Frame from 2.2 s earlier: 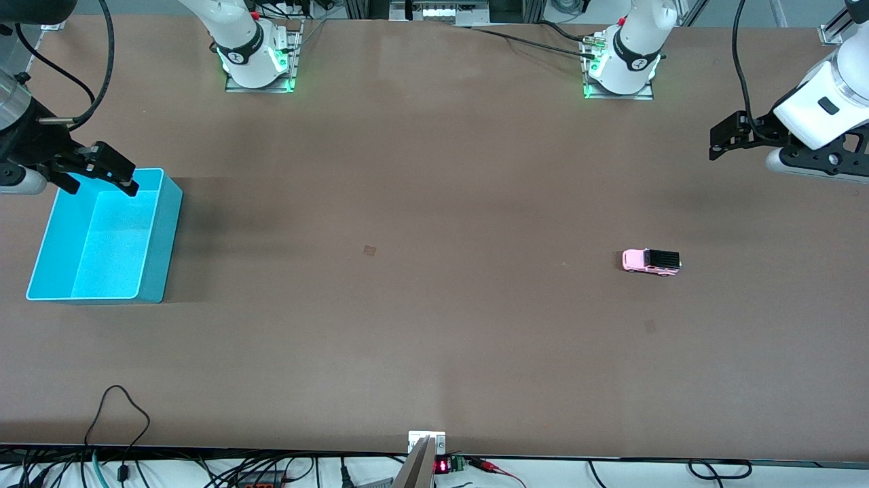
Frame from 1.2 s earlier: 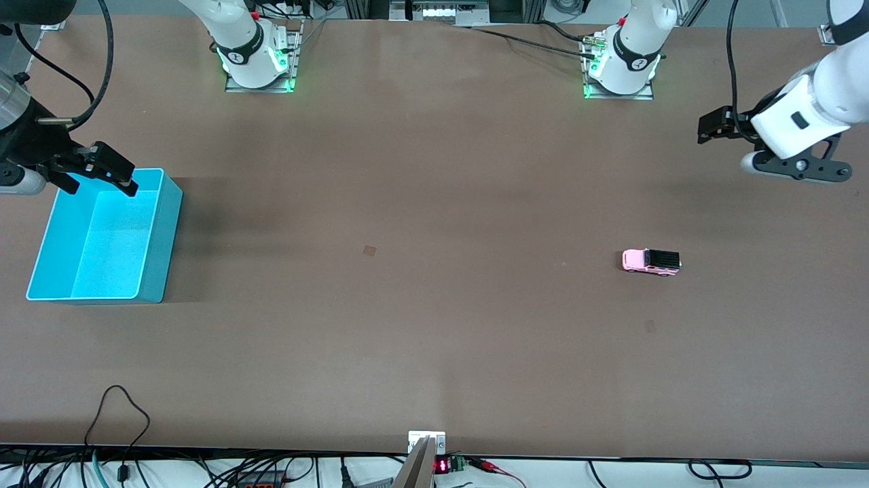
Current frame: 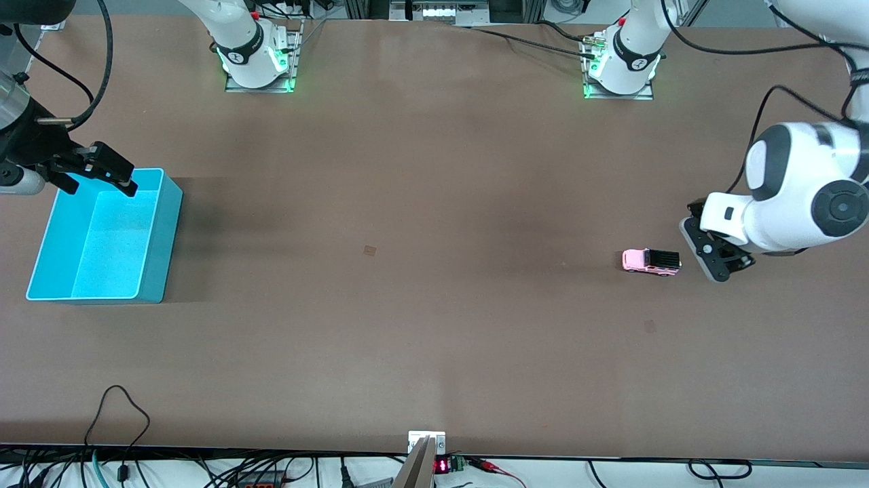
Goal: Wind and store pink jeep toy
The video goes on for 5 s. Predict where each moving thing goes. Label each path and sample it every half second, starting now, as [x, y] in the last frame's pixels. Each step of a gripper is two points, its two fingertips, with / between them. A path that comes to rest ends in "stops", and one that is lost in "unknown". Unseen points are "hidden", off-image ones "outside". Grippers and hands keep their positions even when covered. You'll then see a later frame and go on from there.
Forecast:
pink toy jeep: [652, 262] [652, 262] [652, 262] [652, 262] [658, 262] [668, 263] [701, 264] [734, 265] [735, 263] [722, 260] [680, 259]
robot's left gripper: [690, 218]/[712, 254] [673, 238]/[681, 274] [655, 240]/[661, 274] [653, 251]/[655, 269] [654, 251]/[656, 269] [675, 253]/[678, 270] [726, 255]/[729, 273] [744, 255]/[748, 273] [744, 255]/[748, 273] [729, 241]/[730, 275] [733, 224]/[736, 262]

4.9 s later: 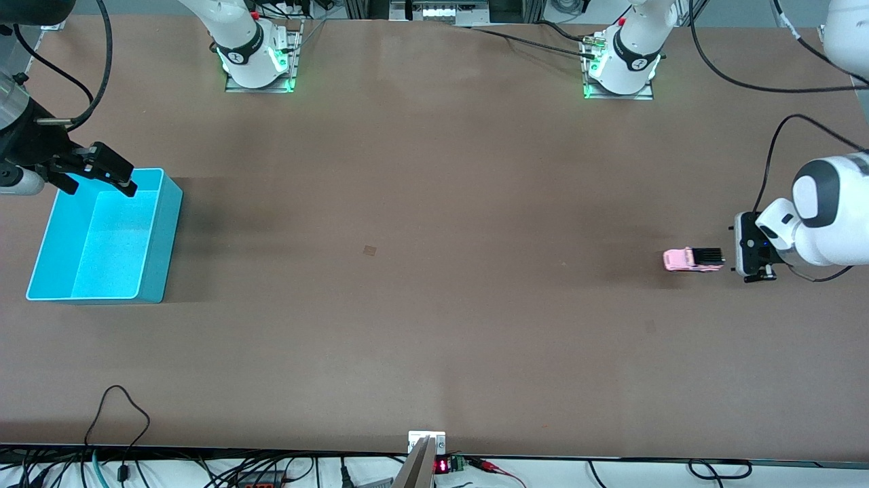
pink toy jeep: [694, 259] [629, 259] [550, 258] [458, 255] [371, 252] [296, 249] [224, 245] [197, 244] stops
robot's left gripper: [732, 231]/[734, 268] [724, 208]/[734, 248] [701, 188]/[732, 223] [707, 184]/[761, 198] [727, 184]/[783, 190] [724, 179]/[779, 184] [724, 178]/[778, 184] stops
robot's right gripper: [81, 190]/[134, 192] [81, 190]/[134, 192] [80, 190]/[134, 192] [80, 190]/[133, 192] [80, 190]/[133, 192] [80, 190]/[133, 192] [85, 202]/[140, 184] [135, 222]/[165, 183] [175, 248]/[190, 209] [187, 257]/[198, 222] [187, 259]/[198, 226]

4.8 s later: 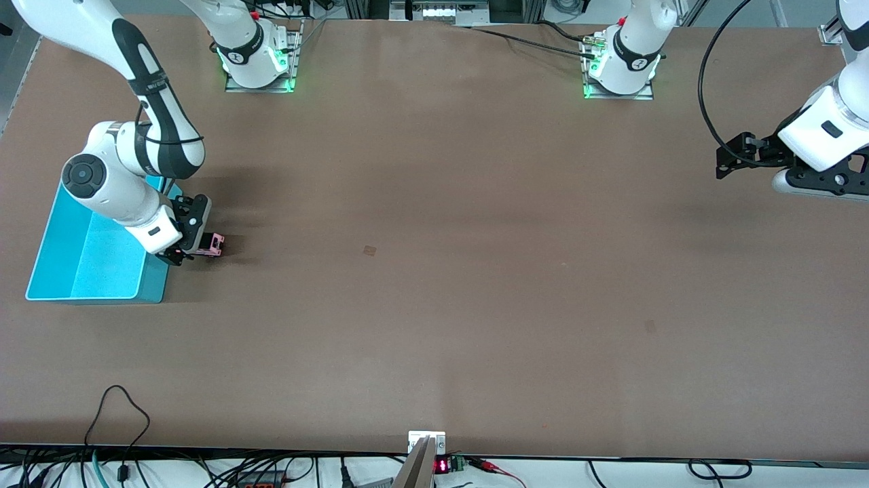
pink toy jeep: [197, 244] [197, 244] [195, 249] [188, 263] [153, 265] [111, 239] [95, 228] [117, 224] [122, 226] stops
robot's right gripper: [190, 257]/[201, 223] [189, 258]/[198, 229] [193, 253]/[198, 236] [183, 271]/[190, 252] [141, 268]/[157, 253] [96, 244]/[118, 237] [82, 229]/[103, 228] [107, 224]/[125, 224] [112, 226]/[131, 225] [97, 232]/[133, 227] [85, 238]/[127, 227]

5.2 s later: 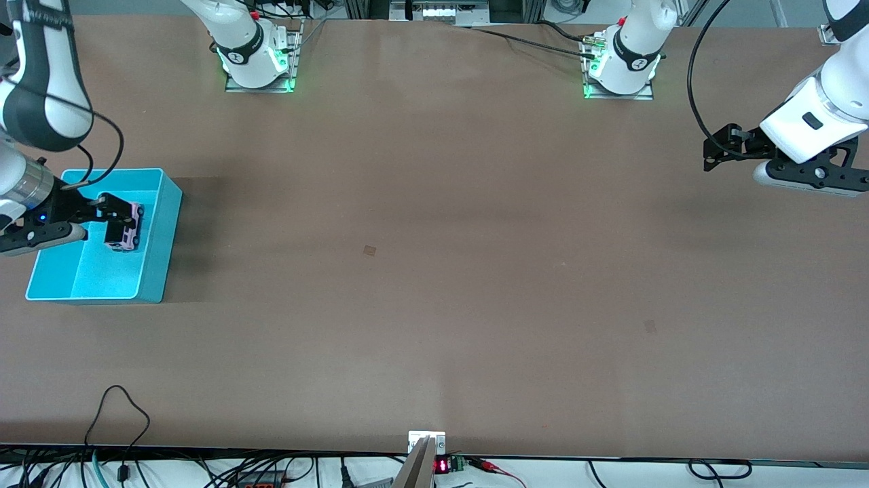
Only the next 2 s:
robot's right gripper: [92, 235]/[135, 225] [99, 210]/[145, 200] [88, 182]/[139, 176] [70, 162]/[125, 158] [66, 160]/[122, 158]

